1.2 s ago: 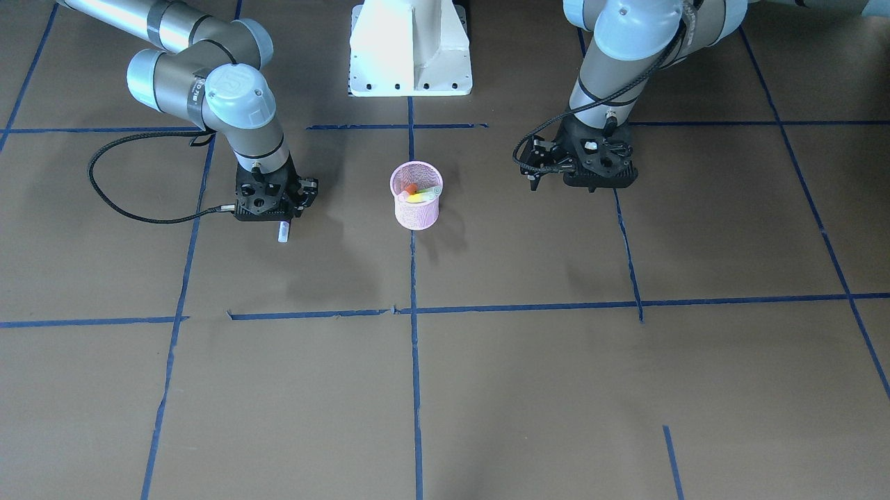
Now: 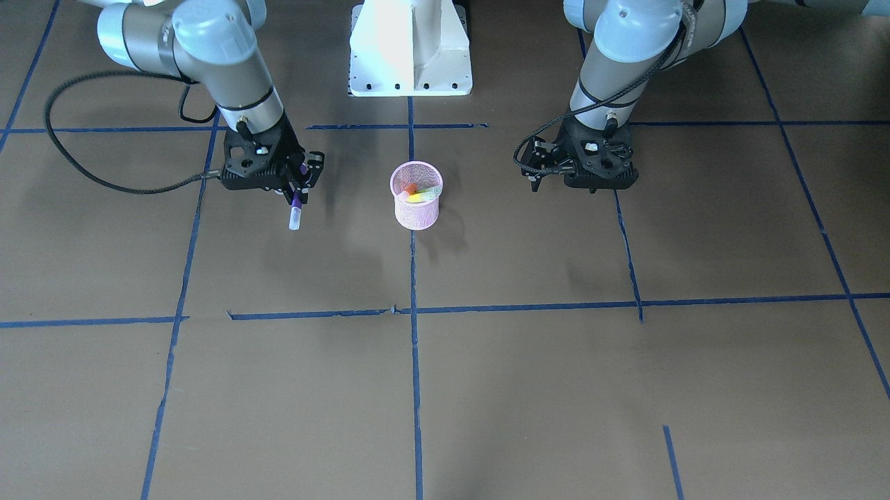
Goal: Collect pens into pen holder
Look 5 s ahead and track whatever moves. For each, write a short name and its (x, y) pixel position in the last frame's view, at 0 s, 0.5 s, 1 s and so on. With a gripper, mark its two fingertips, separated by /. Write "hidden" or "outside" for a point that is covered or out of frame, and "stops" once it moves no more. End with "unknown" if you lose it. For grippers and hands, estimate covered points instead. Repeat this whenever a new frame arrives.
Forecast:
purple pen with clear cap: (296, 207) (333, 192) (369, 177) (398, 167) (404, 174) (407, 185) (410, 194) stops
robot's left gripper: (587, 192)/(534, 191) (588, 195)/(536, 194) (588, 196)/(535, 195) (586, 195)/(534, 195) (586, 195)/(534, 194) (586, 195)/(534, 195) (586, 194)/(534, 193) (598, 198)/(545, 196) (683, 216)/(626, 209) (851, 225)/(789, 211) outside
robot's right gripper: (306, 205)/(296, 206) (337, 202)/(326, 202) (384, 186)/(374, 186) (407, 182)/(397, 183) (416, 187)/(405, 188) (437, 177)/(392, 181) (424, 178)/(369, 180) (366, 191)/(308, 192) (256, 221)/(192, 230) (62, 229)/outside outside

